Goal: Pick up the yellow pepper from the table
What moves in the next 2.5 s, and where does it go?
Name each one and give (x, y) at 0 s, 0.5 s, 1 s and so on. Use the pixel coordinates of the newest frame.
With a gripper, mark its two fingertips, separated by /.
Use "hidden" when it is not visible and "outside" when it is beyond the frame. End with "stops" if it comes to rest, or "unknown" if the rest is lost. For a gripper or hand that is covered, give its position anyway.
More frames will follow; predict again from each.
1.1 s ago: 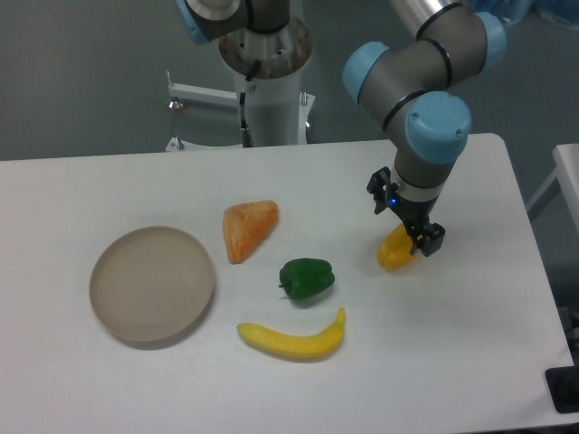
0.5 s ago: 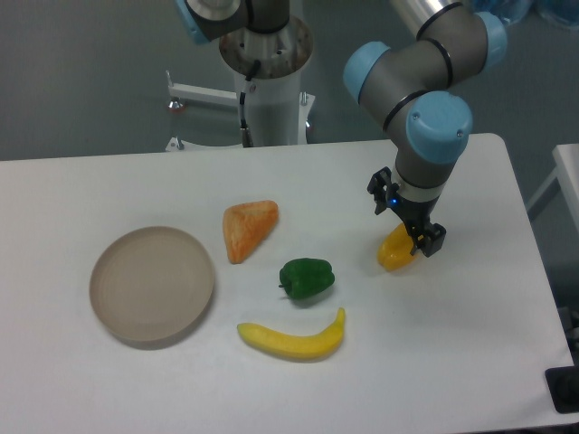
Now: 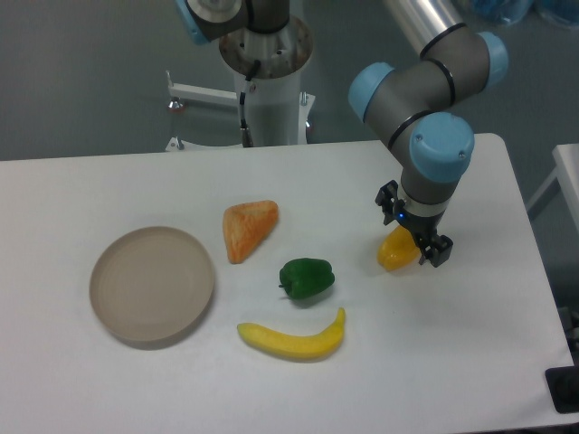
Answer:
yellow pepper: (401, 248) (401, 248) (401, 249) (397, 243) (394, 237) (391, 231)
gripper: (424, 261)/(391, 224) (416, 260)/(386, 224) (408, 265)/(382, 229) (400, 252)/(390, 240) (391, 249)/(382, 240) (394, 241)/(385, 231)

